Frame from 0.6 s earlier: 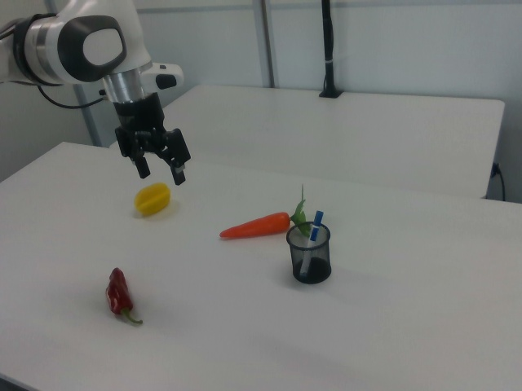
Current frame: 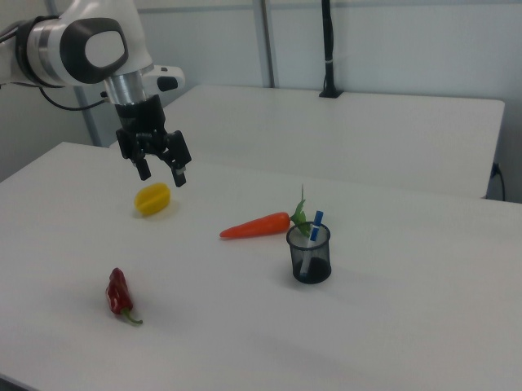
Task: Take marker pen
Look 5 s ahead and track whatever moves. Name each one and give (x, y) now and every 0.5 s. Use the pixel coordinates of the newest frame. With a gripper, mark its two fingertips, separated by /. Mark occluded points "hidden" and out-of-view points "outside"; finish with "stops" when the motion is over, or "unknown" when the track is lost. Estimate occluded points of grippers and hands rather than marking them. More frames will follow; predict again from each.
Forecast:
blue and white marker pen: (312, 244) (312, 244) (312, 244) (312, 244) (312, 244) (312, 244) (312, 244) (312, 244) (312, 244) (312, 228) (311, 202)
gripper: (181, 184)/(149, 178) (188, 186)/(156, 180) (220, 192)/(188, 183) (276, 197)/(244, 186) (308, 194)/(278, 183) (324, 208)/(296, 197) (329, 216)/(307, 207) (328, 216)/(316, 212) (326, 216)/(319, 214) (328, 206)/(322, 204) (329, 168)/(323, 166)

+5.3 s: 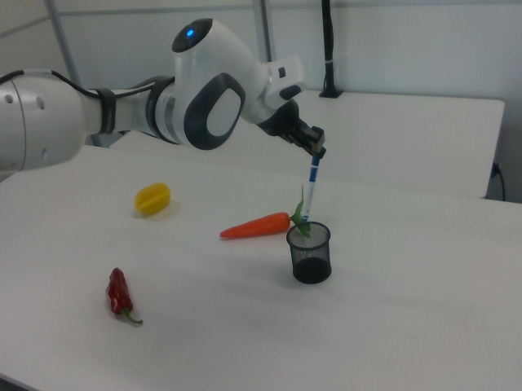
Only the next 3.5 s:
blue and white marker pen: (311, 187) (265, 202) (218, 216) (178, 230) (174, 246) (174, 256) (179, 260) (183, 264)
gripper: (323, 154)/(317, 152) (269, 162)/(263, 160) (215, 182)/(209, 180) (198, 202)/(193, 200) (192, 226)/(187, 224) (194, 228)/(184, 225) (202, 219)/(174, 212) (193, 190)/(161, 185)

